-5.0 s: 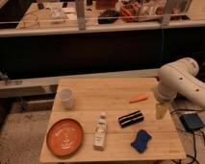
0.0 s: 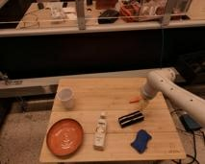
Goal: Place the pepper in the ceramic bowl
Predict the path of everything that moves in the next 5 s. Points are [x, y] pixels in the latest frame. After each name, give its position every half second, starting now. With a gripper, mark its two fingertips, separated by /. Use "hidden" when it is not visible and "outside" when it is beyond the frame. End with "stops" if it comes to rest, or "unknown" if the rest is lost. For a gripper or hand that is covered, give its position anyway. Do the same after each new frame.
black and white eraser: [131, 119] [131, 119] [131, 120] [131, 119] [130, 118] [130, 116] [130, 114] [130, 113] stops
robot's right gripper: [139, 111]/[138, 93] [138, 112]/[137, 95] [137, 113]/[136, 96] [136, 111]/[136, 98] [136, 112]/[136, 97] [135, 107]/[135, 102] [129, 104]/[129, 102] [124, 104]/[123, 102] [115, 106]/[115, 103] [109, 109]/[108, 106] [108, 115]/[105, 102]

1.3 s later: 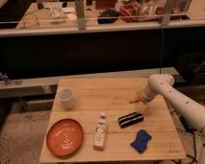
black and white eraser: [131, 120] [130, 118] [130, 117] [130, 115] [130, 113] stops
robot's right gripper: [136, 112]/[136, 98] [136, 113]/[135, 96] [135, 109]/[135, 101] [133, 104]/[133, 102] [126, 103]/[126, 101] [120, 105]/[120, 103] [112, 108]/[111, 106] [106, 112]/[104, 105] [117, 112]/[114, 93] [123, 98]/[120, 80] [132, 98]/[130, 81]

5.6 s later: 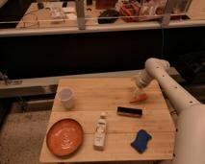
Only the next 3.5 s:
orange pepper: [139, 99] [139, 99] [139, 99] [139, 99] [138, 99] [135, 98] [131, 97] [127, 99]
robot's right gripper: [132, 99]/[131, 83] [133, 102]/[130, 85] [140, 101]/[134, 85] [145, 103]/[137, 87] [145, 103]/[140, 94] [141, 98]/[140, 97] [137, 97]/[136, 96] [131, 97]/[130, 96]

